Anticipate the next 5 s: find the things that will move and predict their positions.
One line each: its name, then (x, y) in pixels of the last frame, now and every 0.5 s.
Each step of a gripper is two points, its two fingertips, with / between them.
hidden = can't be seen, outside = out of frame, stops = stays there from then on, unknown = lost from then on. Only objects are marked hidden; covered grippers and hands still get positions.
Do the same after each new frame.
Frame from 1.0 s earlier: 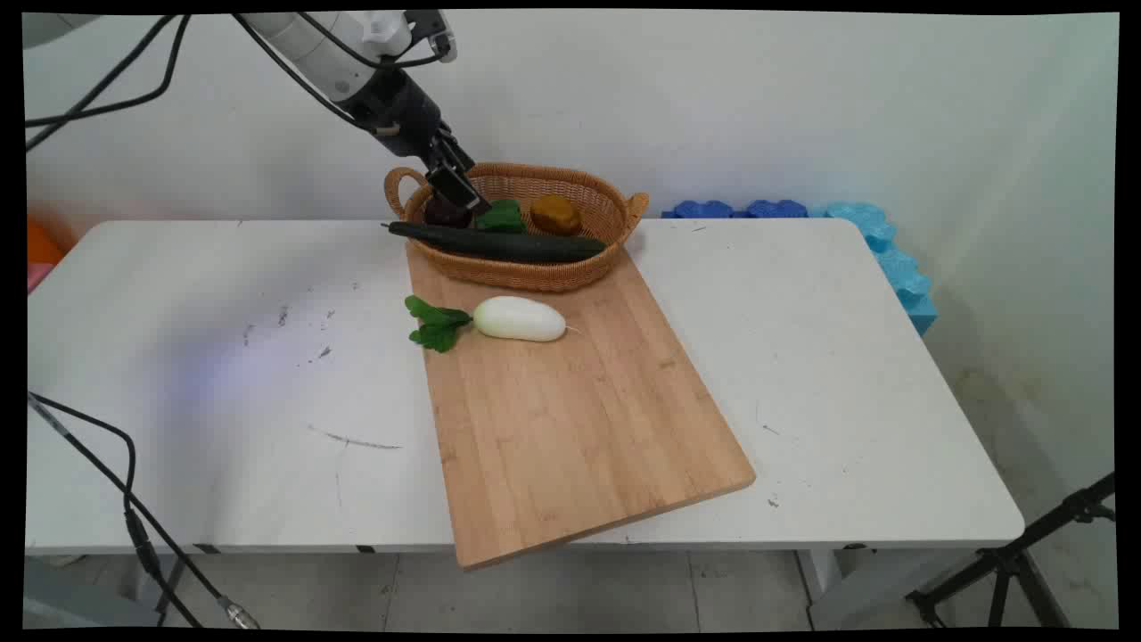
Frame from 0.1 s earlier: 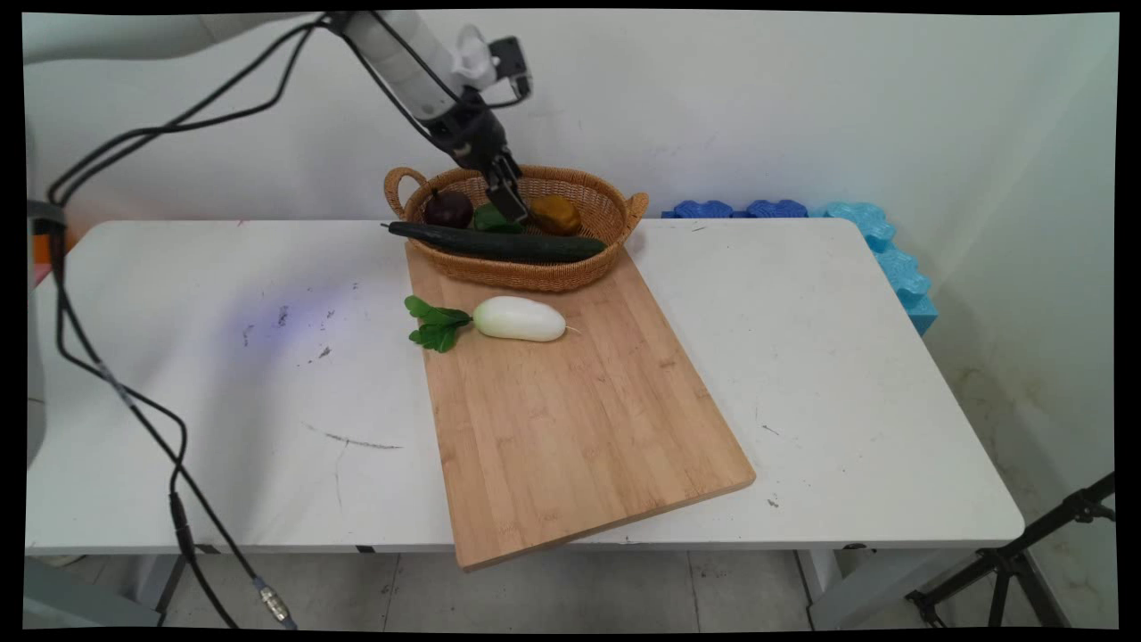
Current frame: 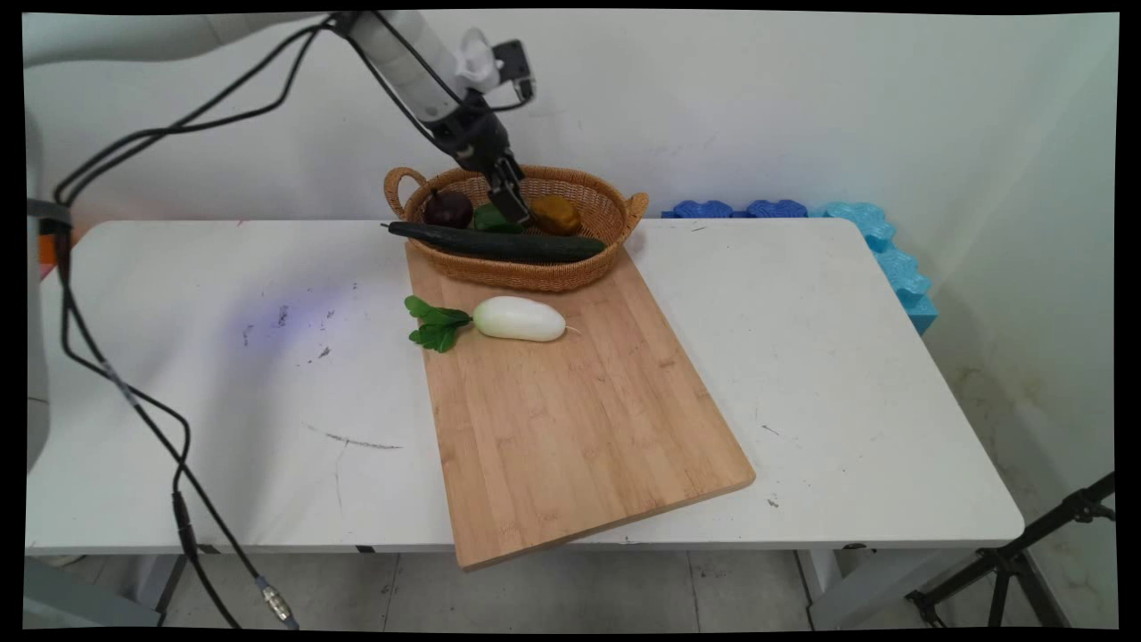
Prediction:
dark green cucumber: (497, 244) (497, 244) (497, 244) (497, 244) (494, 229) (491, 210) (494, 218) (512, 274) (529, 327) (545, 356) (553, 369)
black robot gripper: (519, 225)/(530, 214) (544, 251)/(548, 232) (552, 262)/(556, 241) (549, 264)/(553, 244) (547, 245)/(551, 229) (552, 223)/(558, 209) (563, 234)/(572, 218) (582, 294)/(592, 276) (597, 354)/(606, 335) (608, 385)/(615, 365) (611, 398)/(619, 376)

